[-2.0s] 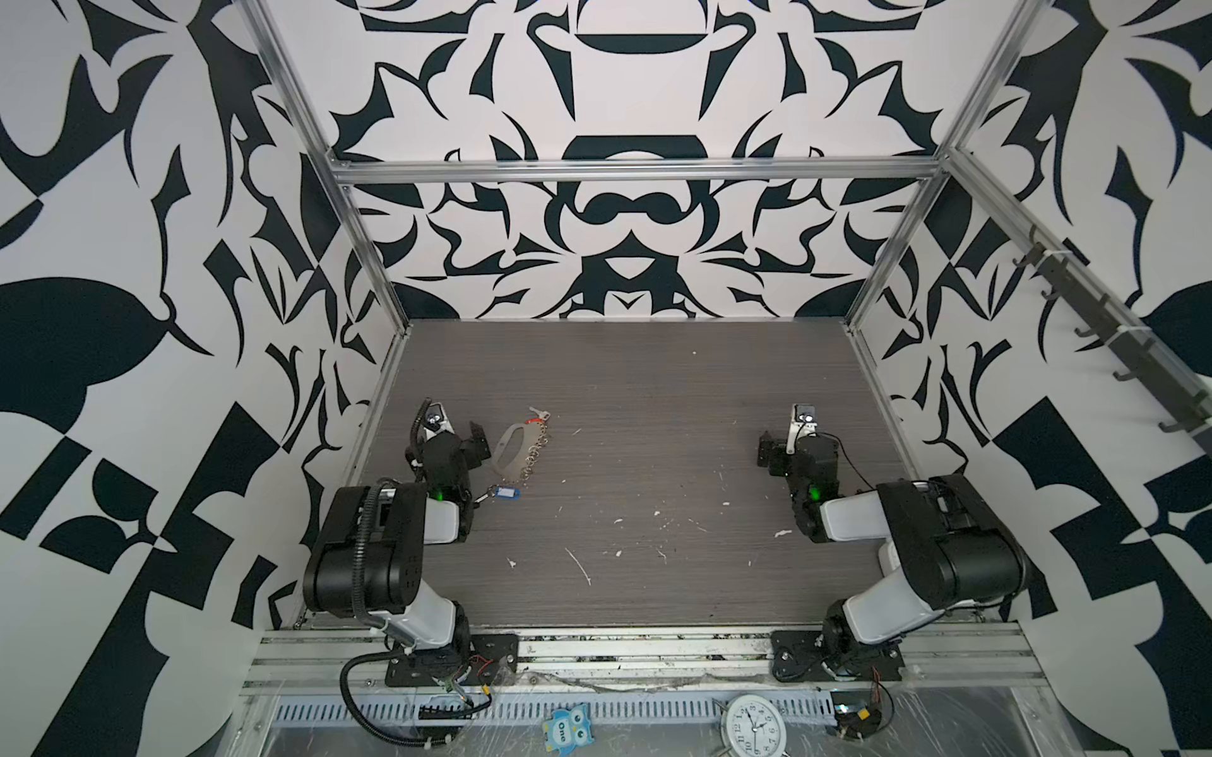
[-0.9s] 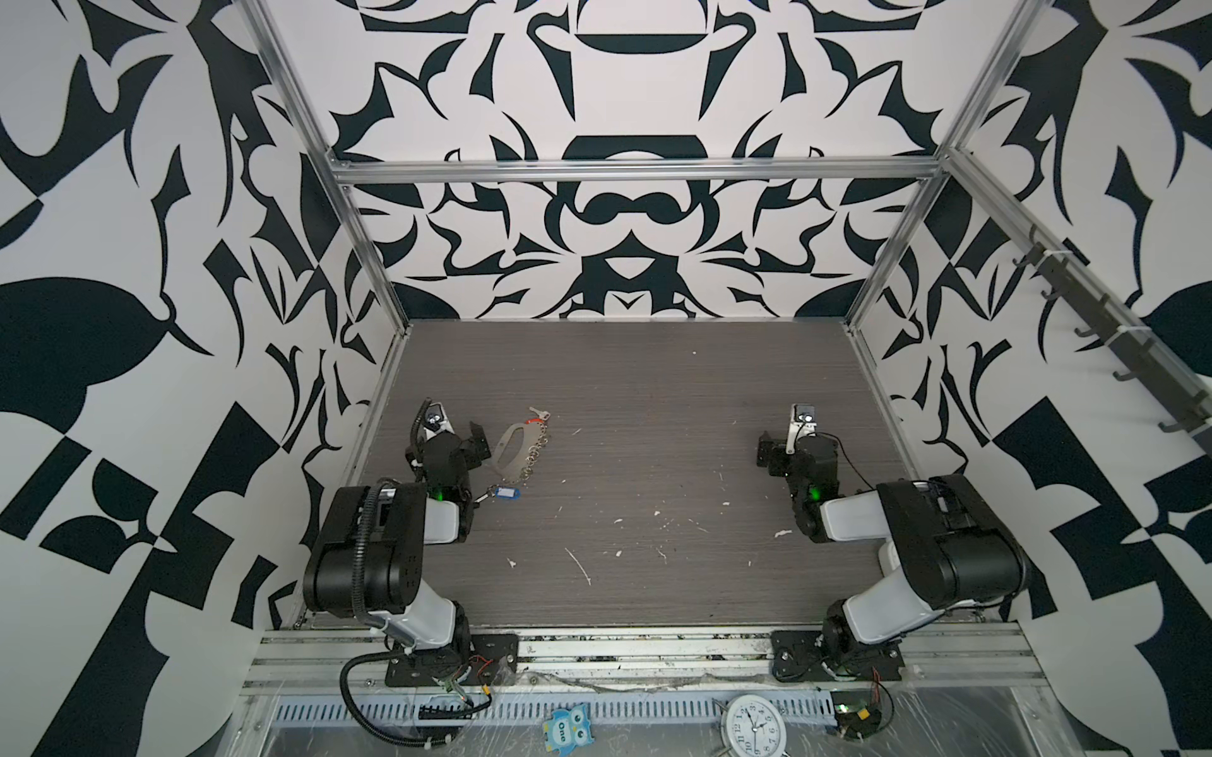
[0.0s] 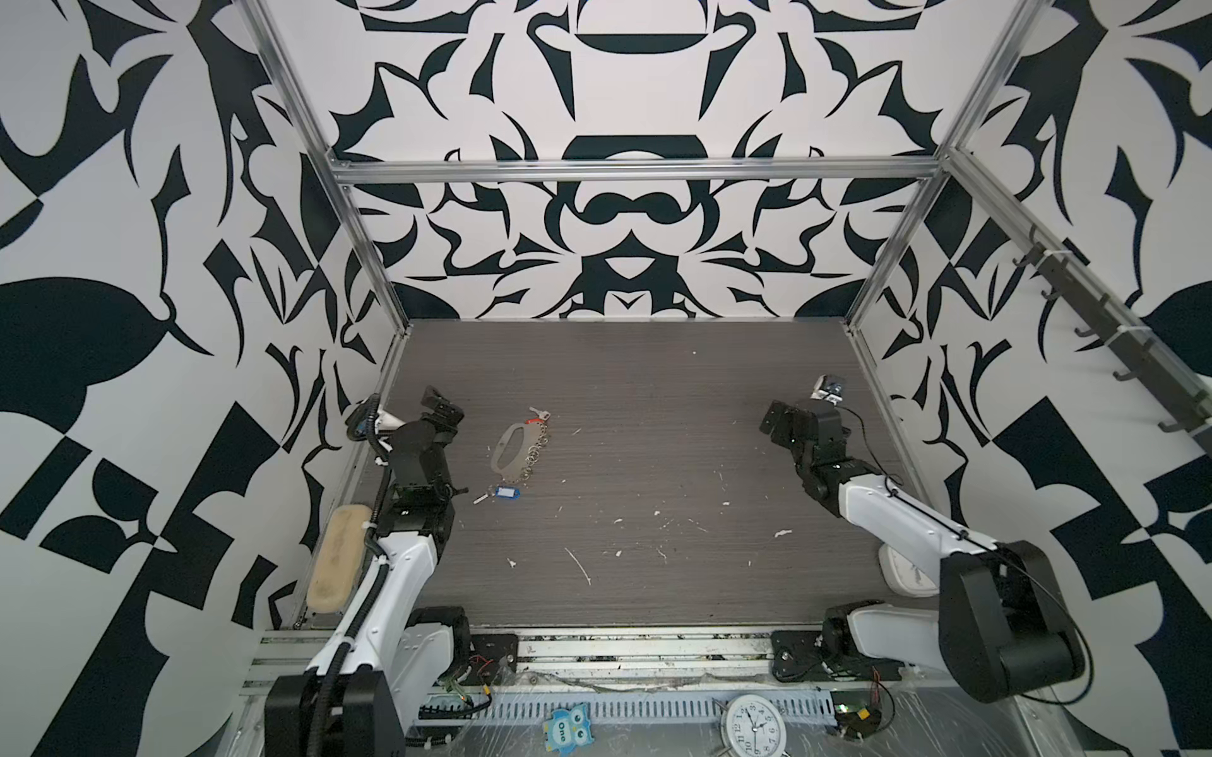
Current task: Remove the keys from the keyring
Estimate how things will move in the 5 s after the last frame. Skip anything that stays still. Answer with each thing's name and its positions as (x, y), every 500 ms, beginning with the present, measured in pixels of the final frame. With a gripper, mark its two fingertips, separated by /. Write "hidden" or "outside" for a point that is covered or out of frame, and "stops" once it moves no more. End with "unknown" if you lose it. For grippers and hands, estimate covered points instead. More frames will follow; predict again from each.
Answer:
metal keyring plate with small rings: (519, 450) (519, 450) (519, 450) (519, 450) (520, 451) (521, 452) (548, 436) (594, 435) (624, 444) (650, 477) (654, 481)
key with red tag: (538, 416) (538, 416) hidden hidden hidden hidden hidden hidden (636, 428) (658, 452) (664, 461)
key with blue tag: (502, 494) (502, 494) (502, 494) (502, 494) (504, 494) (505, 494) (527, 483) (596, 464) (624, 472) (653, 530) (651, 523)
robot's left gripper: (397, 426)/(430, 389) (446, 424)/(468, 395) (523, 410)/(544, 400) (534, 422)/(547, 420) (537, 423)/(545, 422) (542, 424)/(542, 424) (564, 407)/(564, 407) (595, 407)/(596, 407) (623, 421)/(623, 421) (650, 447)/(650, 448) (653, 453)/(653, 453)
robot's right gripper: (777, 407)/(824, 425) (744, 426)/(785, 443) (717, 436)/(753, 443) (711, 439)/(747, 446) (711, 438)/(746, 445) (711, 436)/(747, 443) (711, 431)/(747, 439) (710, 427)/(743, 434) (706, 436)/(736, 438) (696, 437)/(714, 427) (687, 451)/(695, 433)

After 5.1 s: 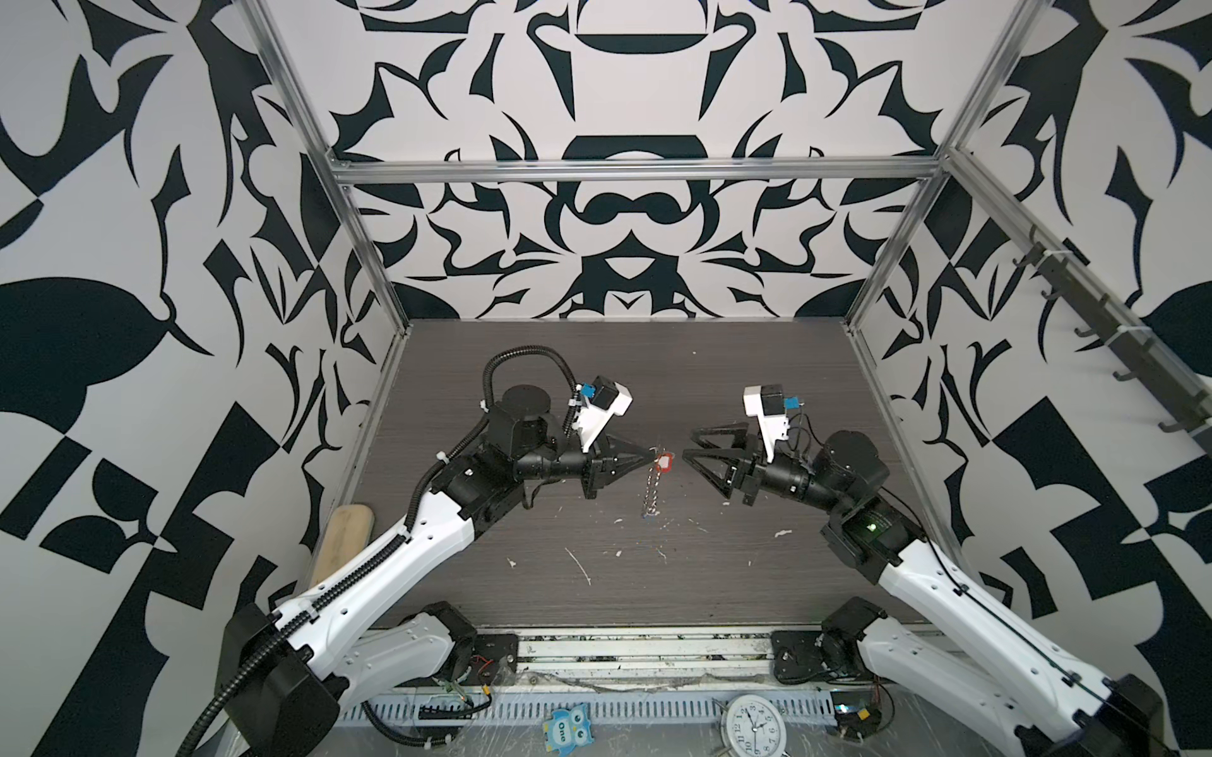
key with blue tag: (650, 519) (648, 525) (648, 537) (658, 541) (677, 565) (636, 530) (654, 539) (651, 523) (654, 514) (651, 531) (637, 544)
robot's right gripper: (685, 453)/(692, 434) (671, 462)/(675, 447) (667, 468)/(673, 450) (660, 465)/(667, 451) (666, 455)/(667, 454) (666, 470)/(667, 469) (666, 466)/(667, 465) (664, 457)/(664, 456) (659, 451)/(659, 450) (659, 453)/(659, 452) (655, 469)/(655, 468)

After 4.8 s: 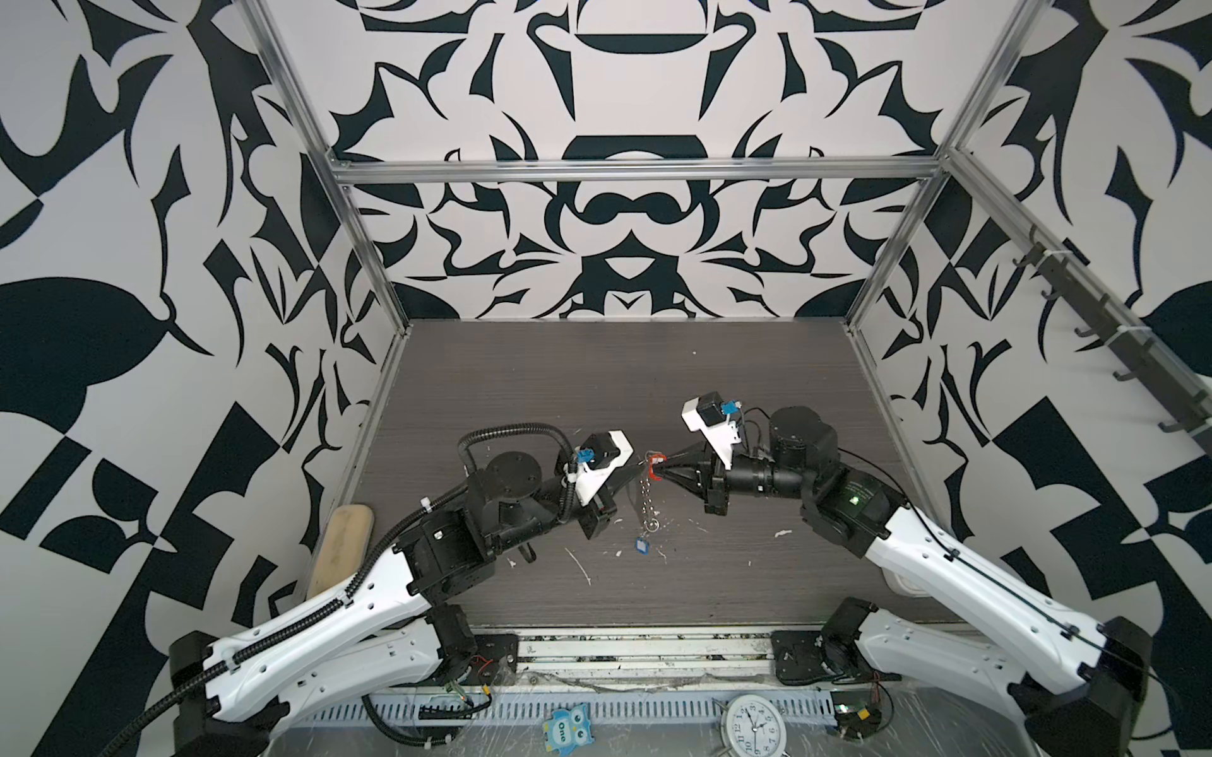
metal keyring plate with small rings: (642, 494) (634, 490) (631, 485) (628, 472) (630, 470) (634, 478) (636, 483) (636, 483) (635, 483) (638, 484) (655, 484)
key with blue tag: (642, 547) (627, 537) (627, 530) (624, 515) (625, 514) (630, 526) (633, 532) (632, 534) (631, 534) (636, 535) (654, 539)
robot's left gripper: (642, 468)/(642, 468) (631, 459)/(631, 459) (627, 451)/(627, 451) (626, 438)/(626, 438) (630, 441)/(630, 441) (634, 451)/(634, 451) (635, 452)/(635, 452) (636, 452)/(636, 452) (635, 451)/(636, 452) (628, 439)/(632, 447) (635, 448)/(639, 458)
robot's right gripper: (656, 465)/(657, 464) (651, 470)/(651, 469) (644, 467)/(644, 466) (651, 480)/(661, 468) (664, 457)/(678, 434) (643, 456)/(648, 437) (642, 459)/(646, 444) (642, 452)/(644, 442) (640, 449)/(640, 449) (642, 451)/(643, 451) (661, 448)/(661, 448)

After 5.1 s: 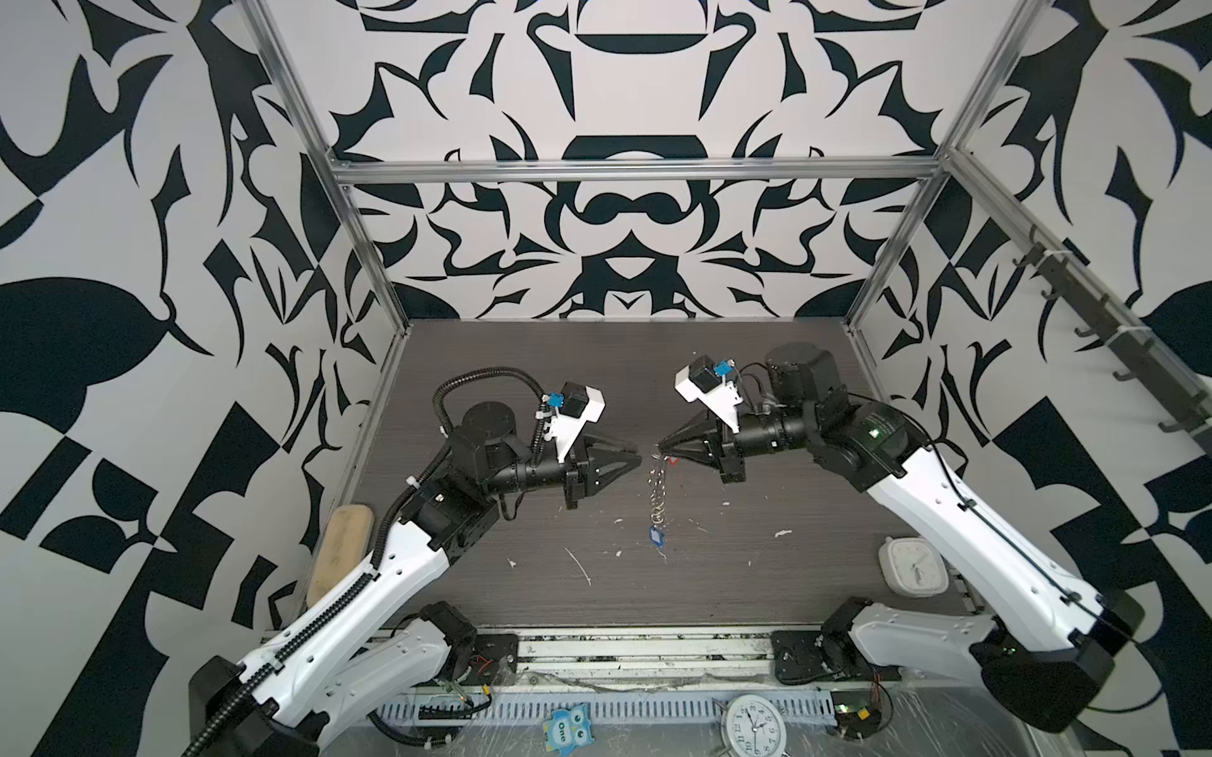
metal keyring plate with small rings: (657, 484) (655, 492) (654, 491) (649, 484) (646, 482) (646, 480) (647, 474) (648, 469) (643, 468) (638, 467) (633, 474)
key with red tag: (670, 462) (667, 473) (665, 470) (661, 467) (656, 458) (654, 451) (656, 448) (657, 445) (654, 451) (651, 458) (640, 455)
key with blue tag: (657, 539) (655, 545) (651, 542) (639, 529) (640, 531) (649, 531) (655, 520) (661, 509) (650, 514) (638, 519) (630, 525)
robot's left gripper: (635, 449)/(639, 459) (644, 456)/(646, 462) (647, 458)/(647, 459) (649, 456)/(649, 456) (646, 453)/(646, 453) (641, 446)/(641, 446) (641, 443)/(641, 444) (636, 436)/(636, 436) (631, 432)/(631, 432) (634, 436)/(634, 437) (630, 442)/(630, 442)
robot's right gripper: (660, 450)/(661, 449) (658, 457)/(658, 457) (657, 454)/(657, 454) (653, 452)/(653, 452) (658, 452)/(663, 432) (660, 468)/(664, 442) (646, 466)/(648, 451) (646, 456)/(647, 455) (643, 461)/(643, 459) (642, 472)/(648, 458) (655, 481)/(666, 457)

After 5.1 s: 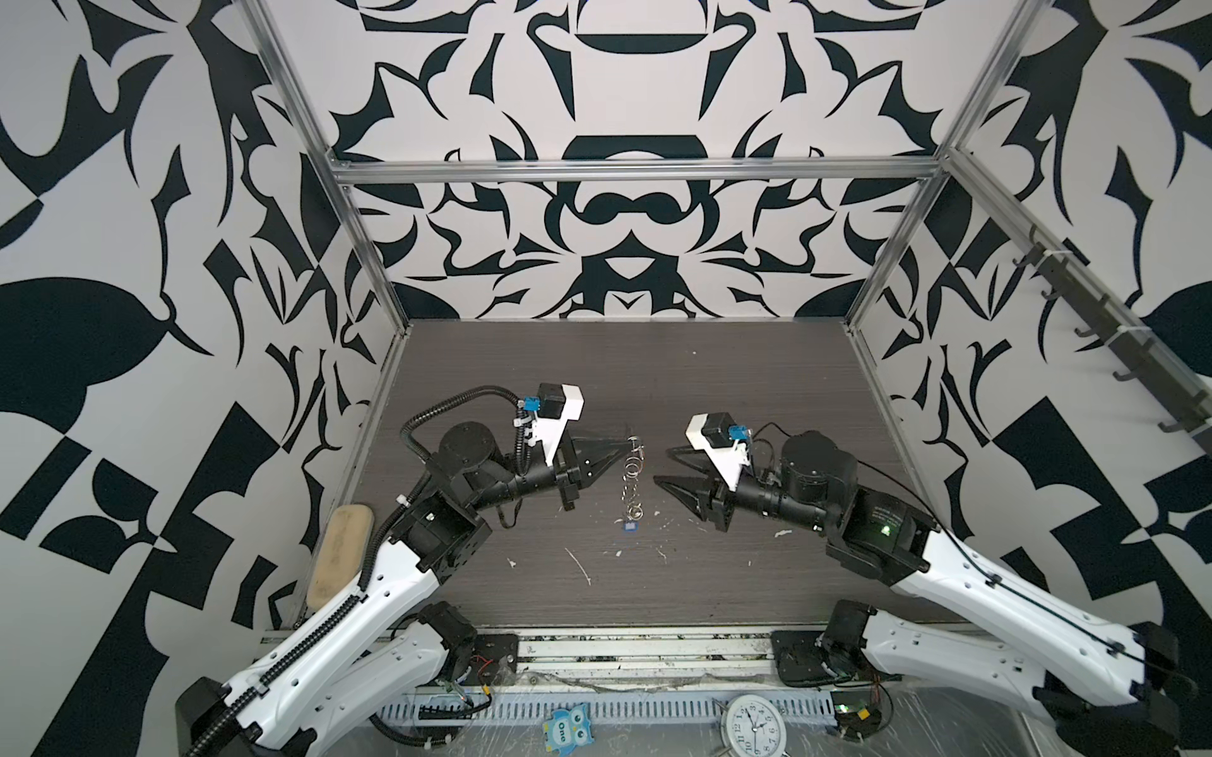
metal keyring plate with small rings: (633, 475) (633, 482) (631, 486) (631, 487) (628, 486) (637, 491) (650, 498) (650, 502) (650, 502) (646, 496) (642, 483)
key with red tag: (638, 454) (641, 464) (638, 471) (637, 474) (636, 478) (646, 482) (659, 485) (659, 486) (657, 486) (653, 479) (650, 464)
key with blue tag: (629, 526) (632, 523) (627, 528) (625, 539) (620, 535) (628, 543) (642, 550) (640, 547) (648, 550) (640, 544) (636, 527)
robot's left gripper: (630, 443)/(630, 444) (633, 455)/(633, 455) (630, 459)/(630, 459) (630, 456)/(630, 457) (629, 454)/(629, 455) (621, 446)/(626, 459) (635, 461)/(638, 471) (641, 468)/(642, 472) (644, 467)/(645, 472) (646, 464)/(646, 465) (636, 447)/(636, 447)
robot's right gripper: (655, 479)/(667, 454) (636, 466)/(643, 439) (640, 459)/(642, 444) (639, 461)/(640, 452) (636, 457)/(636, 456) (651, 456)/(651, 455) (655, 472)/(655, 472) (655, 474)/(655, 474) (652, 473)/(652, 472) (650, 469)/(650, 469) (659, 461)/(665, 440)

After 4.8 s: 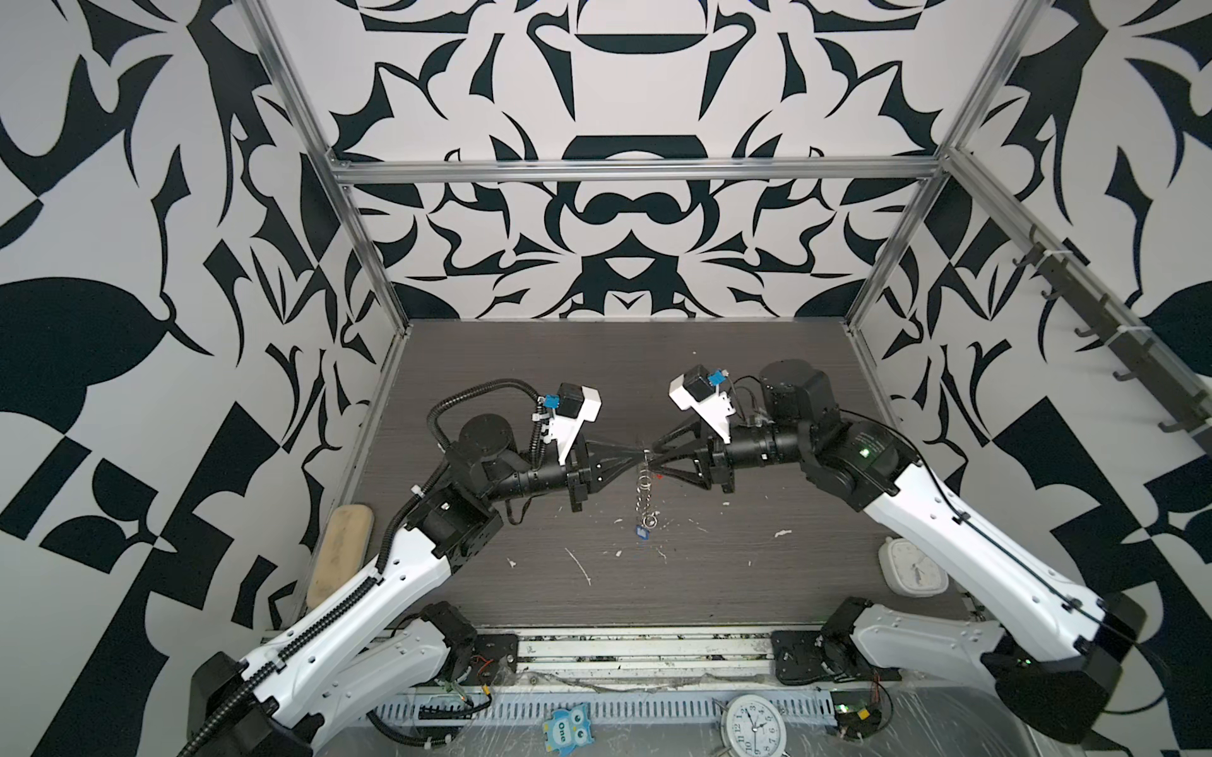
metal keyring plate with small rings: (644, 486) (638, 477) (642, 480) (643, 470) (640, 471) (637, 491) (641, 502) (641, 501) (642, 501) (635, 491) (621, 477)
key with blue tag: (640, 532) (627, 519) (635, 534) (634, 505) (631, 490) (627, 525) (635, 562) (644, 556) (638, 566) (634, 561) (604, 547)
robot's right gripper: (651, 464)/(655, 447) (660, 458)/(668, 436) (648, 470)/(652, 445) (644, 465)/(645, 456) (650, 460)/(651, 453) (660, 470)/(666, 448) (653, 486)/(654, 464) (649, 484)/(649, 476) (647, 478)/(649, 466) stops

